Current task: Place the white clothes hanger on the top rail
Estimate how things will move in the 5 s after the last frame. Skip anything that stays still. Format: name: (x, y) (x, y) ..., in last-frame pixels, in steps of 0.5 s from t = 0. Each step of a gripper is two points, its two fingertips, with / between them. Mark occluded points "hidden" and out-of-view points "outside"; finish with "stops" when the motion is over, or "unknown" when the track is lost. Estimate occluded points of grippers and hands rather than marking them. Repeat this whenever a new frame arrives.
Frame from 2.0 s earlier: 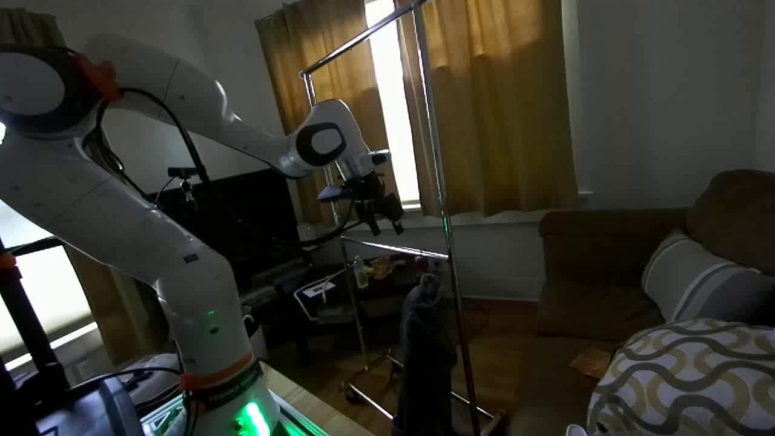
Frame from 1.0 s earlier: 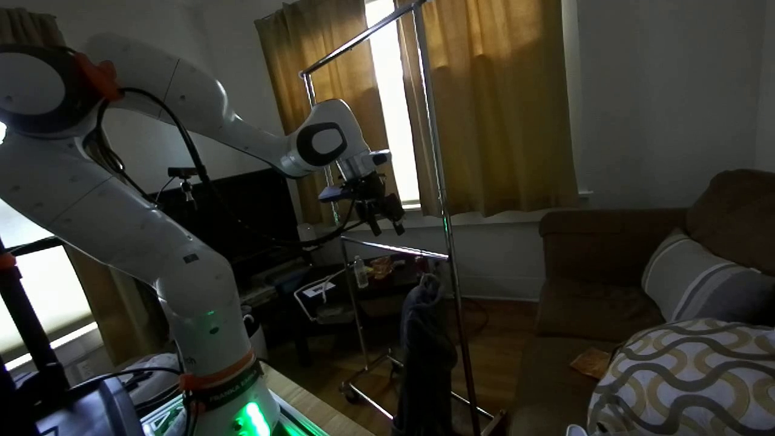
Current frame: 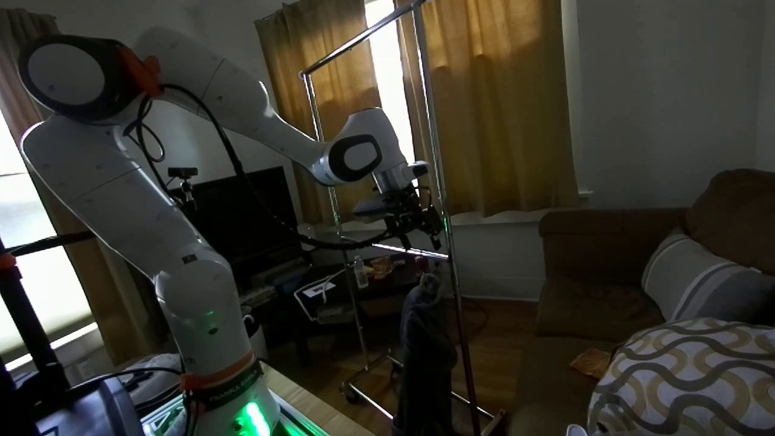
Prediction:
gripper: (437, 249)/(409, 250) (437, 248)/(409, 249) (437, 247)/(409, 249) (437, 247)/(409, 249) (453, 268)/(422, 267) (499, 310)/(458, 307) (524, 362)/(485, 343) (536, 371)/(499, 347) outside/(536, 402) outside outside

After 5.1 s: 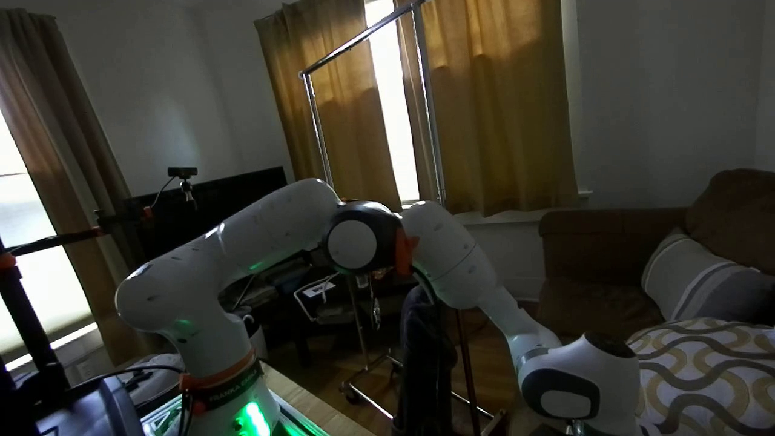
white clothes hanger: hidden hidden hidden hidden hidden hidden hidden hidden (625, 428) (595, 406) (587, 394)
gripper: outside outside outside outside outside outside outside outside outside (591, 427)/(587, 426) (591, 423)/(587, 423)

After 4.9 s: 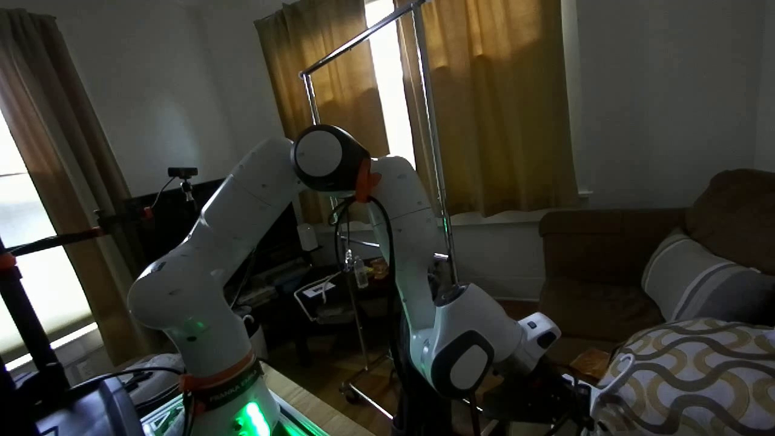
white clothes hanger: (592, 405) (572, 363) (518, 299) (493, 250) (475, 213) (471, 210) (452, 182) (432, 148) stops
gripper: (591, 425)/(586, 425) (584, 352)/(581, 354) (525, 292)/(522, 294) (494, 243)/(492, 246) (476, 206)/(474, 209) (473, 203)/(472, 205) (452, 169)/(452, 172) (426, 135)/(426, 139) (405, 103)/(405, 106) (412, 115)/(412, 118) (412, 122)/(411, 125)

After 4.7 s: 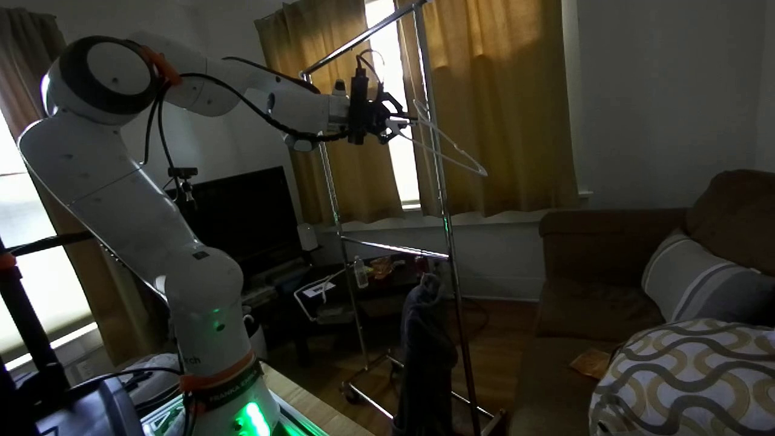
white clothes hanger: (436, 143) (430, 146) (419, 149) (403, 155) (396, 176) (388, 186) (378, 144) (369, 103) (371, 70) (374, 62) (376, 55)
gripper: (415, 120)/(414, 123) (409, 120)/(409, 124) (398, 123)/(398, 126) (381, 130)/(381, 133) (378, 153)/(378, 156) (371, 164)/(370, 167) (358, 130)/(358, 133) (347, 82)/(348, 86) (350, 50)/(350, 53) (359, 45)/(359, 48) (354, 33)/(354, 36)

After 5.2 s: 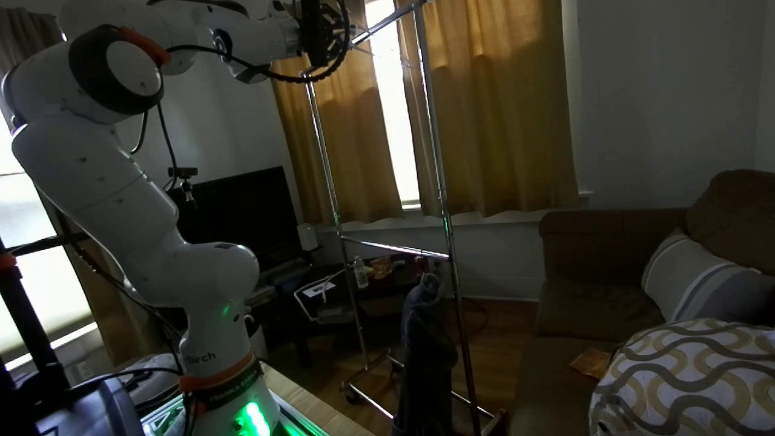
white clothes hanger: (375, 51) (386, 51) (392, 51) (394, 55) (396, 58) (400, 63) (403, 69) (395, 72) stops
gripper: (352, 26)/(352, 30) (367, 31)/(367, 34) (378, 38)/(378, 41) (389, 45)/(388, 48) (388, 40)/(387, 43) (396, 49)/(395, 52) (399, 51)/(397, 60) (391, 36)/(388, 63) (377, 36)/(378, 69) (368, 48)/(369, 82) (357, 62)/(360, 96)

